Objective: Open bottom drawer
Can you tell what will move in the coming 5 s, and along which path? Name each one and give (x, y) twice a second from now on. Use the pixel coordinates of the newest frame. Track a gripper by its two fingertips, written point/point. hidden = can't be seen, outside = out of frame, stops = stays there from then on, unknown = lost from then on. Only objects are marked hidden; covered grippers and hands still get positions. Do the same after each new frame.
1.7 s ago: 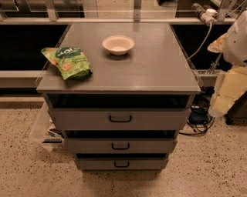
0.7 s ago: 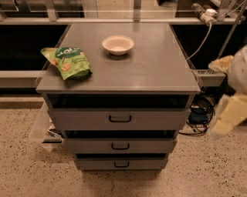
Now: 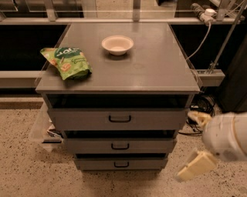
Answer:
white robot gripper with yellow fingers: (188, 114)/(176, 179) (181, 145)/(167, 192) (180, 157)/(163, 195) (178, 158)/(162, 195) (167, 158)/(159, 194) (161, 161)/(154, 195) (162, 162)/(153, 193) (162, 163)/(152, 191) (161, 165)/(148, 187) (161, 166)/(147, 188) (160, 164)/(145, 187)

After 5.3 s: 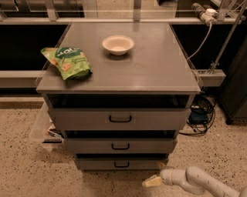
white robot gripper with yellow fingers: (158, 162)/(143, 185) (156, 159)/(142, 182) (155, 157)/(141, 180) (155, 156)/(141, 179) (156, 154)/(141, 176) (156, 153)/(140, 174) (155, 154)/(139, 175) (155, 154)/(138, 174) (155, 154)/(139, 173) (155, 153)/(139, 172) (157, 156)/(140, 175)

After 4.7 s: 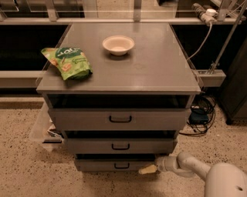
white robot gripper with yellow fingers: (156, 153)/(139, 172) (157, 158)/(141, 176) (159, 163)/(143, 181) (160, 166)/(145, 184) (161, 164)/(145, 180) (162, 163)/(145, 176) (158, 163)/(143, 177) (154, 163)/(140, 176) (153, 159)/(140, 174) (155, 156)/(141, 171) (155, 154)/(140, 170)

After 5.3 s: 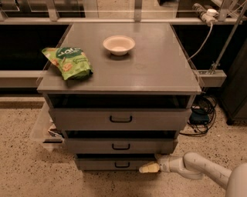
grey drawer with black handle: (122, 163) (122, 163) (122, 163) (122, 163) (122, 163) (122, 163) (122, 163) (122, 163) (122, 164) (122, 166) (122, 171)
white robot gripper with yellow fingers: (155, 155)/(139, 170) (153, 156)/(138, 173) (154, 157)/(138, 174) (154, 155)/(138, 172) (154, 152)/(137, 169) (152, 152)/(136, 170) (151, 152)/(135, 170) (151, 152)/(135, 170) (150, 154)/(136, 173) (150, 159)/(138, 180) (149, 170)/(140, 193)

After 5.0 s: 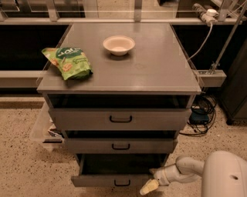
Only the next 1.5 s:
grey drawer with black handle: (122, 171) (121, 176) (121, 180) (121, 180)
white robot gripper with yellow fingers: (149, 170)/(140, 193) (147, 179)/(140, 195) (144, 187)/(138, 195) (142, 184)/(137, 195)

